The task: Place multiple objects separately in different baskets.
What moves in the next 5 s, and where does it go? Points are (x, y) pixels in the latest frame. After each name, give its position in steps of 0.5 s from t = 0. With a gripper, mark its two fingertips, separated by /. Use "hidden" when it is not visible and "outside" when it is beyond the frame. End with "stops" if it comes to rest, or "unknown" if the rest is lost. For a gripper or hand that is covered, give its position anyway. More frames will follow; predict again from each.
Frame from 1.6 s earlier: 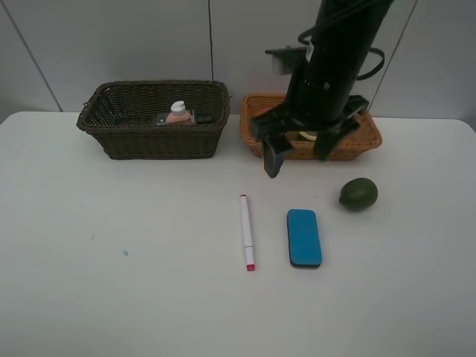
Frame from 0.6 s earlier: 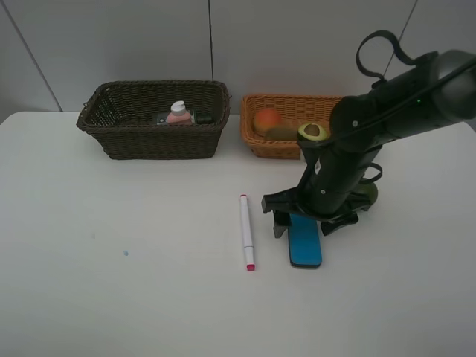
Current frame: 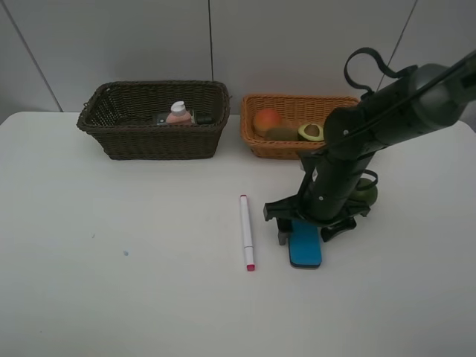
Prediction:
blue whiteboard eraser: (304, 238) (292, 188) (261, 131) (186, 72) (175, 96) (198, 118) stops
black robot gripper: (282, 244)/(325, 241) (271, 190)/(308, 185) (242, 129)/(274, 123) (168, 69)/(200, 63) (156, 84)/(188, 77) (165, 77)/(208, 70) (199, 116)/(243, 110) (220, 237)/(266, 211) (217, 238)/(260, 213) (214, 240)/(255, 216) (218, 238)/(258, 217)

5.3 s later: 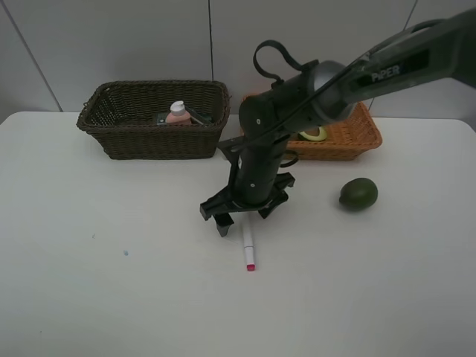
white marker with pink ends: (247, 233) (247, 233) (254, 237) (228, 170) (180, 57) (181, 84) (181, 112) (181, 116) stops
black robot gripper: (223, 236)/(263, 218) (223, 236)/(263, 218) (239, 236)/(259, 226) (218, 169)/(229, 163) (171, 56)/(183, 52) (200, 67)/(226, 61) (228, 79)/(270, 71) (297, 104)/(341, 98) (328, 156)/(376, 157) (343, 171)/(392, 184) (342, 180)/(388, 197)

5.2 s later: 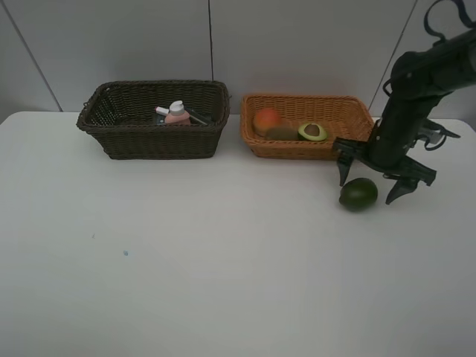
dark green lime: (358, 194) (359, 194) (362, 198) (367, 152) (366, 100) (357, 118) (350, 133) stops
black robot gripper: (341, 186)/(387, 204) (335, 191)/(376, 208) (344, 196)/(377, 208) (347, 147)/(385, 156) (342, 95)/(381, 98) (330, 108)/(368, 111) (321, 118)/(358, 120) outside outside outside outside

